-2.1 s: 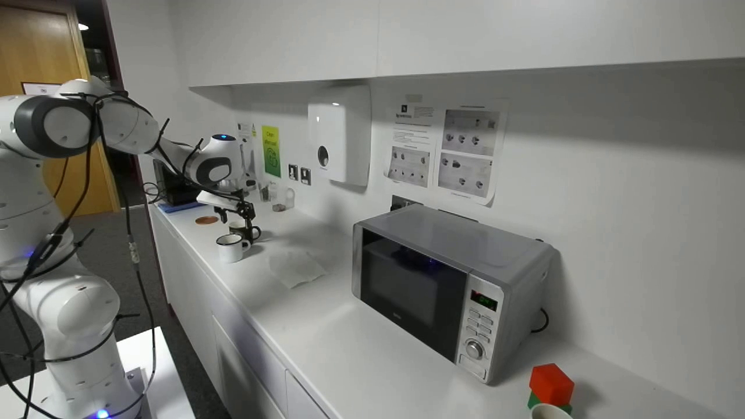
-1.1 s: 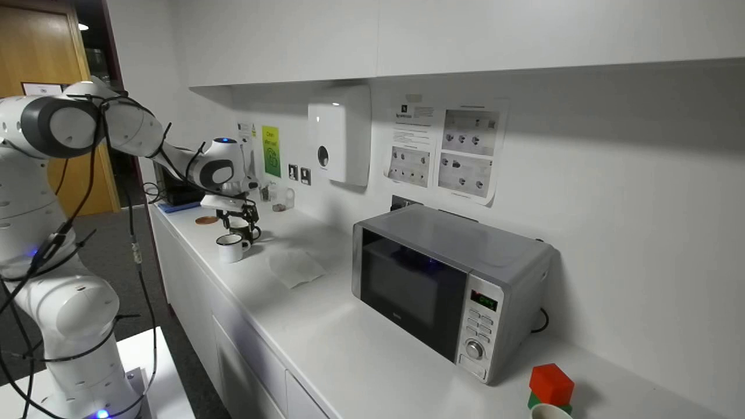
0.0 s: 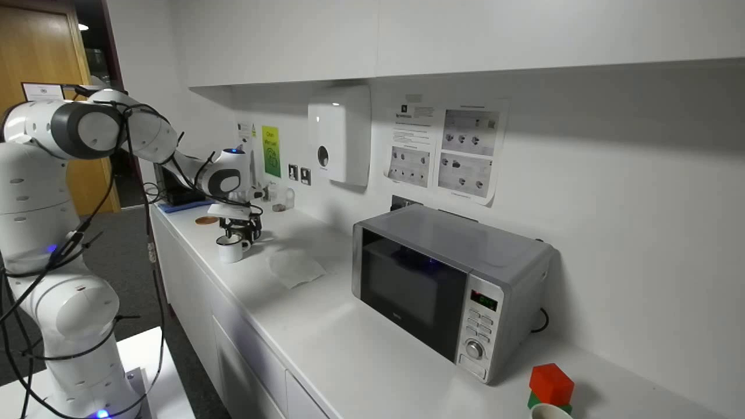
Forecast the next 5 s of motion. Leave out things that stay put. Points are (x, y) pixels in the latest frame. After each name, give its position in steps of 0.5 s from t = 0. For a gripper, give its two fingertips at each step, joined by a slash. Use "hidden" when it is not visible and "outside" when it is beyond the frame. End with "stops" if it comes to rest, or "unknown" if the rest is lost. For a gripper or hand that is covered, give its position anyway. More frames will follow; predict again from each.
white enamel mug with dark rim: (232, 248) (232, 248) (233, 248) (235, 248) (235, 247) (237, 241) (246, 237) (259, 237) (271, 237) (277, 243) (283, 249)
gripper: (254, 240)/(231, 237) (257, 243)/(235, 240) (254, 245)/(241, 244) (248, 245)/(245, 245) (247, 245)/(245, 245) (249, 239)/(247, 238) (260, 234)/(258, 234) (273, 233)/(271, 232) (283, 236)/(281, 236) (289, 242)/(288, 241) (294, 251)/(292, 250)

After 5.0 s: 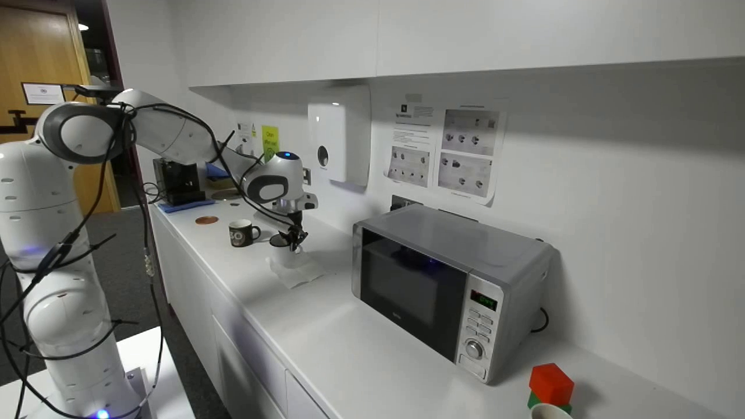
white enamel mug with dark rim: (283, 249) (289, 251) (293, 255) stops
gripper: (294, 251)/(292, 250) (301, 250)/(300, 249) (303, 255)/(301, 254) (305, 257)/(303, 256) (305, 260)/(302, 259) (309, 260)/(297, 255) (312, 247)/(295, 241) (309, 226)/(291, 221) (303, 211)/(285, 208) stops

